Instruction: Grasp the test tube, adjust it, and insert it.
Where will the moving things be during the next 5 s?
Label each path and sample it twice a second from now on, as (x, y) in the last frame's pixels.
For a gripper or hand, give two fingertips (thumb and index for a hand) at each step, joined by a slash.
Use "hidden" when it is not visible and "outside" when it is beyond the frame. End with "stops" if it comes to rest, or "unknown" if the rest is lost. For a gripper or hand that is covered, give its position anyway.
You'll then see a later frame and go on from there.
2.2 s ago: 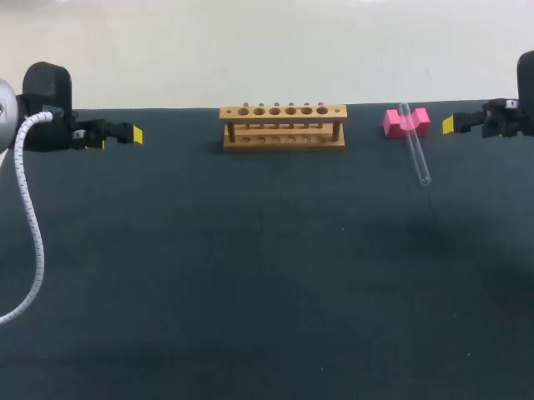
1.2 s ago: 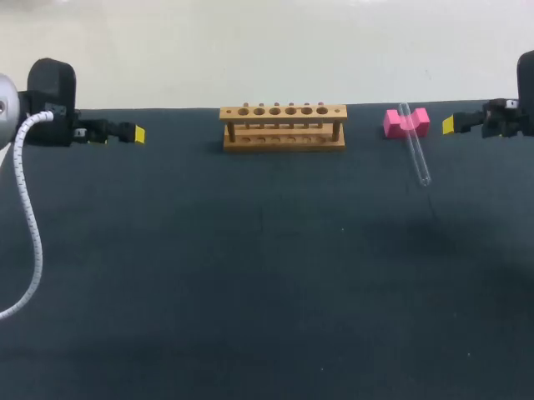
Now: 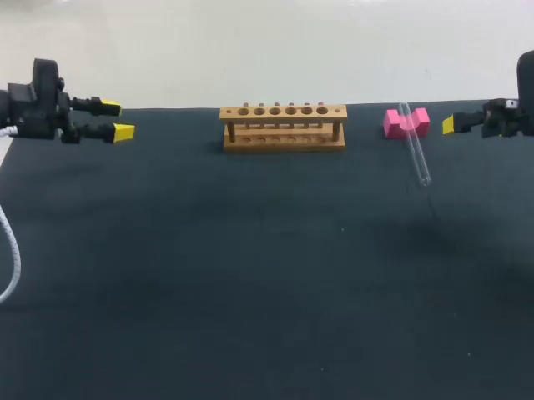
robot's left gripper: (120, 112)/(132, 133) (143, 113)/(148, 138) (156, 104)/(162, 127) stops
robot's right gripper: (446, 131)/(483, 134) (446, 131)/(483, 134) (446, 131)/(483, 134) (446, 131)/(483, 134) (446, 131)/(483, 134) (438, 128)/(483, 127) (432, 132)/(481, 129) (427, 138)/(472, 135) (432, 139)/(475, 135) (434, 141)/(478, 134) (425, 137)/(472, 125)

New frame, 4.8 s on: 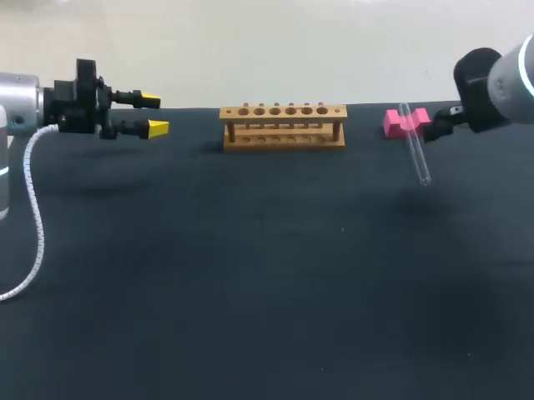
robot's right gripper: (428, 139)/(473, 127) (424, 134)/(472, 121) (420, 132)/(467, 118) (418, 135)/(464, 120) (420, 134)/(466, 119) (415, 129)/(461, 119) (398, 128)/(442, 120) (391, 137)/(433, 131) (392, 142)/(433, 139) (392, 143)/(427, 140) (394, 144)/(428, 141)

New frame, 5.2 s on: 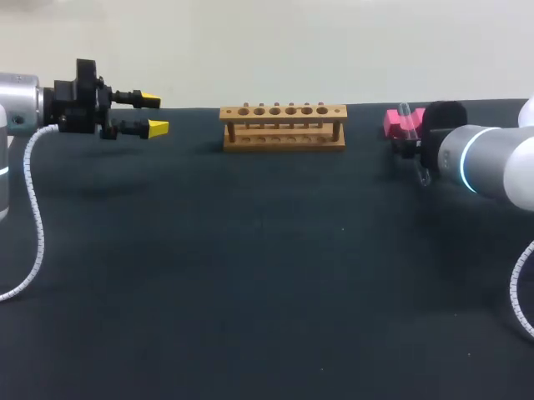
clear glass test tube: (415, 144) (416, 143) (418, 136) (420, 128) (419, 121) (406, 118) (403, 116) (388, 117) (350, 132) (333, 133) (323, 129)
robot's right gripper: (396, 144)/(426, 142) (405, 144)/(414, 143) (405, 140)/(414, 139) (416, 124)/(425, 122) (407, 117)/(418, 117) (392, 114)/(403, 114) (391, 112)/(402, 113) (382, 114)/(393, 115) (340, 129)/(350, 130) (310, 129)/(320, 131) (303, 130)/(313, 132)

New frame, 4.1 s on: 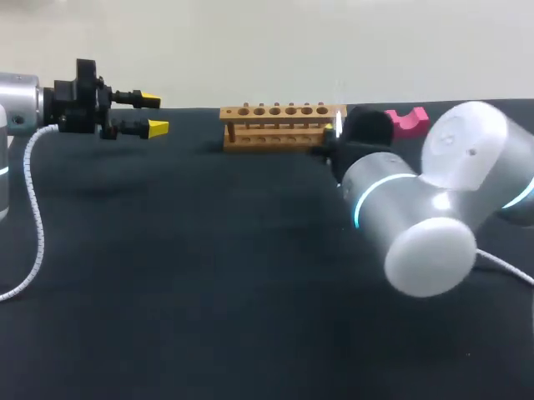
clear glass test tube: (341, 136) (331, 132) (320, 129) (312, 126) (309, 128) (307, 132) (309, 130) (310, 127) (311, 130) stops
robot's right gripper: (331, 132)/(342, 133) (307, 130)/(317, 132) (302, 133)/(312, 134) (300, 130)/(309, 132) (297, 133)/(306, 135) (296, 135)/(305, 136) (298, 123)/(307, 125) (300, 127)/(310, 129) (300, 127)/(310, 129) (302, 136)/(312, 137) (308, 136)/(318, 137)

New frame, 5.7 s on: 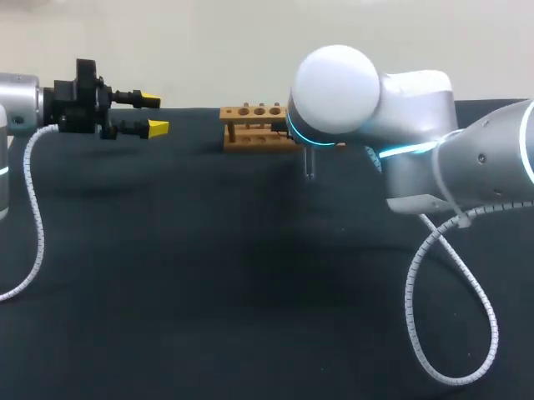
clear glass test tube: (309, 130) (311, 140) (310, 137) (308, 132) (314, 129) (326, 129) (330, 131) stops
human hand: outside outside outside outside outside outside outside outside (364, 88)/(335, 76) (389, 91)/(361, 78) outside
robot's right gripper: (303, 137)/(314, 137) (305, 144)/(315, 145) (305, 145)/(315, 146) (300, 135)/(310, 136) (304, 132)/(315, 134) (319, 132)/(331, 134) stops

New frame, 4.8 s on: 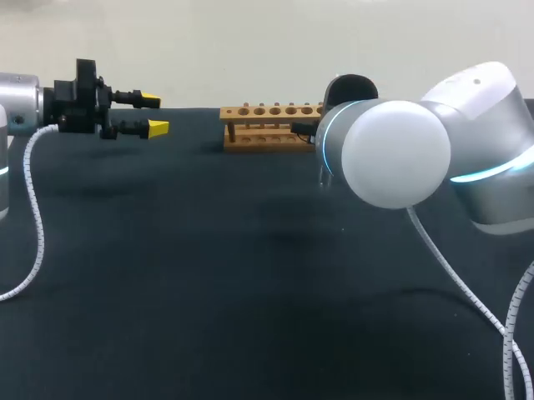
clear glass test tube: (332, 131) (328, 130) (319, 130) (308, 131) (305, 130) (304, 130) (303, 135) (302, 135) (301, 136) (305, 125) (315, 120)
robot's right gripper: (322, 133)/(334, 135) (320, 135)/(332, 136) (310, 133)/(322, 133) (299, 134)/(310, 133) (297, 133)/(308, 132) (297, 133)/(307, 133) (296, 139)/(306, 139) (296, 140)/(306, 140) (295, 141)/(305, 142) (295, 128)/(306, 129) (309, 125)/(320, 127)

